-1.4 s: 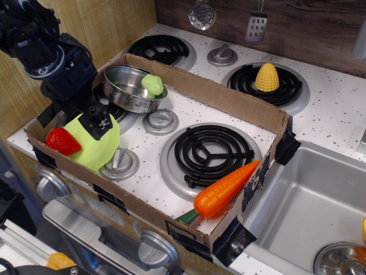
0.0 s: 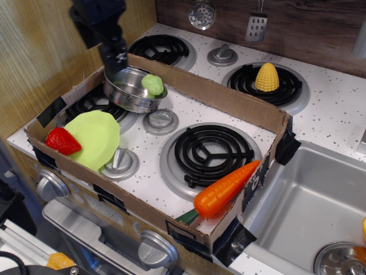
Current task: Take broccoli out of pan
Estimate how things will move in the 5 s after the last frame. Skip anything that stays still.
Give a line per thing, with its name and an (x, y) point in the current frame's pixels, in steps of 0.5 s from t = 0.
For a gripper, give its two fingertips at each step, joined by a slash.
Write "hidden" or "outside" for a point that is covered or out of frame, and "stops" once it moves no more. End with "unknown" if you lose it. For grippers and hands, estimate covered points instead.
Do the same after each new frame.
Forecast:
light green toy broccoli: (153, 87) (153, 87) (153, 87) (153, 87) hidden (155, 88) (156, 74) (157, 60) (181, 78) (189, 87) (198, 97)
black robot gripper: (112, 74)/(90, 49) (131, 72)/(110, 49) (145, 84)/(127, 64) (154, 90)/(138, 73) (154, 103)/(139, 88) (153, 99)/(144, 90) (156, 84)/(144, 74) (158, 70)/(143, 57) (182, 88)/(167, 70) (188, 83)/(169, 63) (194, 79)/(172, 56)

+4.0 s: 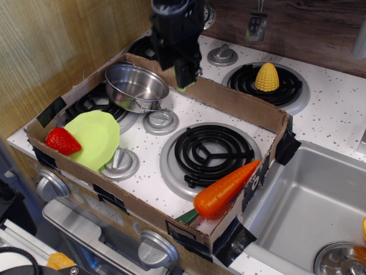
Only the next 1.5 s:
light green toy broccoli: (181, 78) (189, 87) (198, 97) (206, 106)
black robot gripper: (182, 88)/(167, 70) (188, 83)/(169, 63) (194, 79)/(172, 56) (199, 75)/(174, 48)

